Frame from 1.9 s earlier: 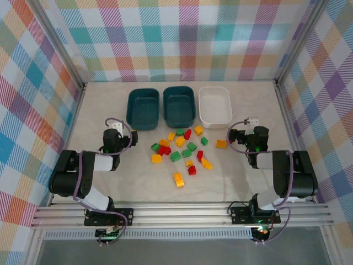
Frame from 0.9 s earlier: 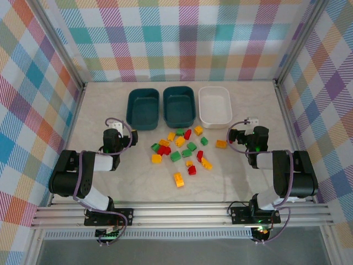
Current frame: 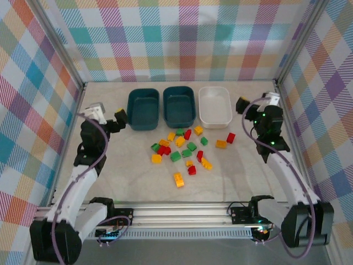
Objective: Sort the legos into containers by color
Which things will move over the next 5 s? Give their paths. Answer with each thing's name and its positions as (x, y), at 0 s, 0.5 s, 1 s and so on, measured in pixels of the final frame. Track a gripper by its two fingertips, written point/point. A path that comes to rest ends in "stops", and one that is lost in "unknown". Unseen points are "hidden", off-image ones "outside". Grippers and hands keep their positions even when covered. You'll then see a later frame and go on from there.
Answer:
red square lego brick: (231, 138) (231, 138) (231, 138) (231, 138) (225, 132) (216, 121) (213, 117) (213, 117) (213, 117) (213, 117) hidden
robot's left gripper: (100, 114)/(120, 110) (100, 138)/(109, 126) (126, 150)/(136, 140) (142, 156)/(154, 149) (144, 153)/(157, 147) (138, 154)/(153, 147) (139, 155)/(154, 149) (139, 159)/(154, 153) (139, 160)/(154, 154) (138, 161)/(153, 155) (130, 158)/(144, 150)
robot's right gripper: (243, 99)/(263, 104) (238, 122)/(250, 130) (228, 137)/(238, 143) (228, 136)/(234, 139) (232, 130)/(237, 132) (215, 110)/(221, 112) (215, 117)/(225, 120) (203, 160)/(213, 159) (204, 167)/(211, 166) (207, 161)/(211, 161) (180, 116)/(183, 115)

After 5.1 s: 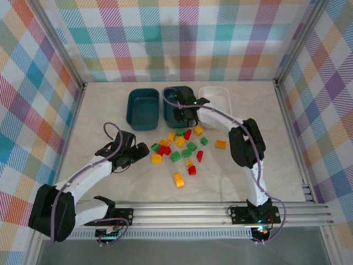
green lego brick: (175, 156) (175, 156) (175, 156) hidden hidden hidden hidden hidden (151, 119) stops
robot's left gripper: (130, 159)/(145, 151) (138, 151)/(150, 148) (131, 150)/(145, 144) (124, 157)/(138, 148) (125, 158)/(139, 149) (116, 168)/(128, 155) (119, 166)/(130, 153) (133, 160)/(148, 152) (141, 160)/(156, 155) (140, 160)/(156, 155) (135, 158)/(152, 153)
robot's right gripper: (178, 116)/(183, 115) (180, 117)/(189, 115) (173, 154)/(183, 150) (171, 160)/(182, 155) (173, 152)/(179, 149) (143, 116)/(149, 113) (140, 114)/(149, 109) (179, 127)/(190, 123) (212, 143)/(226, 144) (215, 141)/(227, 144) (217, 141)/(226, 143)

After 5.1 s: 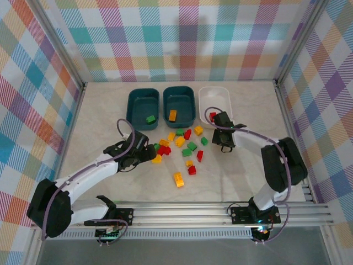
red narrow lego brick: (200, 156) (200, 156) (200, 156) (200, 156) (200, 156) hidden hidden hidden (216, 114) stops
yellow square lego brick: (157, 158) (157, 158) (157, 158) (157, 158) hidden (157, 158) (157, 158) (157, 158) (156, 159) (155, 161) (159, 149)
robot's left gripper: (133, 157)/(151, 152) (122, 158)/(138, 148) (122, 164)/(137, 152) (139, 162)/(154, 154) (146, 162)/(162, 156) (138, 157)/(156, 151) (127, 160)/(144, 151) (137, 159)/(154, 154) (148, 158)/(161, 157) (153, 158)/(158, 158) (155, 149)/(161, 148)
robot's right gripper: (218, 139)/(226, 140) (185, 111)/(193, 111) (177, 110)/(187, 109) (197, 139)/(207, 139) (196, 156)/(204, 157) (205, 131)/(209, 132) (211, 114)/(217, 114) (206, 113)/(217, 114) (207, 134)/(218, 135) stops

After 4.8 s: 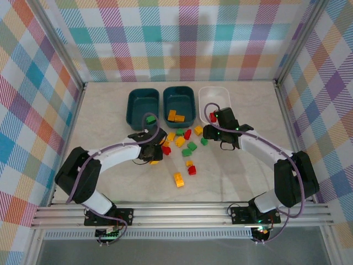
yellow square lego brick: (154, 160) (166, 132) (175, 112) hidden hidden (180, 106) (180, 106) hidden (180, 106) stops
small green lego brick: (204, 141) (204, 141) (204, 141) hidden hidden hidden hidden hidden (136, 123) stops
robot's left gripper: (152, 156)/(158, 156) (167, 122)/(174, 121) (169, 109)/(178, 108) (166, 106)/(181, 104) (125, 143)/(143, 134) (119, 165)/(134, 153) (122, 166)/(137, 154) (124, 166)/(139, 154) (131, 164)/(146, 153) (137, 164)/(152, 154) (134, 164)/(149, 154)
robot's right gripper: (206, 132)/(217, 133) (206, 132)/(216, 133) (200, 139)/(211, 139) (199, 139)/(206, 139) (197, 132)/(200, 132) (156, 119)/(159, 119) (148, 112)/(150, 111) (145, 114)/(152, 111) (165, 136)/(176, 133) (170, 175)/(182, 171) (176, 178)/(183, 175)

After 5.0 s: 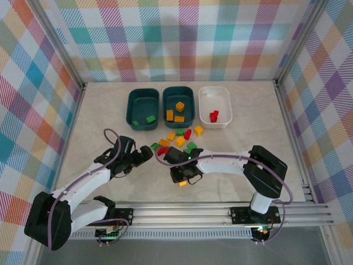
long yellow lego brick: (181, 179) (183, 137) (182, 114) (181, 111) stops
red square lego brick: hidden (192, 170) (192, 170) (192, 170) (192, 170) (193, 169) hidden hidden hidden hidden (223, 120)
red lego brick: (161, 150) (161, 150) (161, 150) (161, 150) (161, 150) (161, 150) (161, 150) (161, 150) (161, 150) (166, 152) (170, 153)
small red lego brick: (167, 151) (167, 151) (167, 151) (167, 151) (167, 151) (167, 151) (167, 151) (167, 151) (167, 151) (172, 153) (174, 155)
robot's left gripper: (134, 164)/(149, 154) (133, 164)/(149, 154) (134, 166)/(150, 156) (138, 164)/(155, 155) (148, 165)/(164, 157) (145, 162)/(161, 155) (136, 154)/(153, 147) (137, 148)/(149, 145) (144, 150)/(156, 148) (157, 151)/(167, 150) (143, 150)/(159, 149)
robot's right gripper: (176, 178)/(183, 175) (173, 139)/(178, 138) (178, 109)/(185, 108) (183, 120)/(194, 118) (183, 168)/(195, 164) (190, 169)/(195, 167) (203, 124)/(209, 123) (217, 113)/(227, 114) (209, 118)/(220, 119) (199, 135)/(209, 135) (198, 134)/(208, 134)

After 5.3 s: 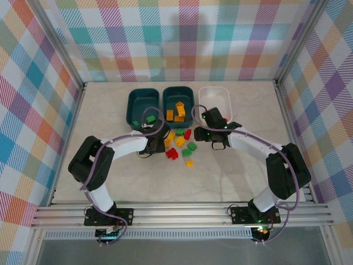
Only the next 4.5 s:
green lego brick: hidden hidden hidden (154, 138) (152, 126) (142, 119) stops
yellow square lego brick: (199, 130) (199, 130) hidden hidden hidden hidden hidden hidden hidden (173, 118)
orange-yellow lego brick: (165, 142) (167, 141) (168, 139) stops
robot's left gripper: (145, 149)/(158, 147) (144, 146)/(157, 144) (148, 138)/(158, 137) (151, 137)/(156, 136) (147, 117)/(152, 116) (136, 116)/(144, 114) (134, 117)/(148, 111) (129, 135)/(143, 128) (127, 146)/(142, 139) (128, 156)/(143, 148)
robot's right gripper: (197, 134)/(208, 134) (197, 134)/(208, 133) (197, 134)/(207, 133) (197, 134)/(207, 133) (195, 132)/(206, 132) (191, 130)/(203, 131) (194, 127)/(205, 129) (196, 128)/(203, 129) (191, 126)/(198, 127) (170, 112)/(178, 111)

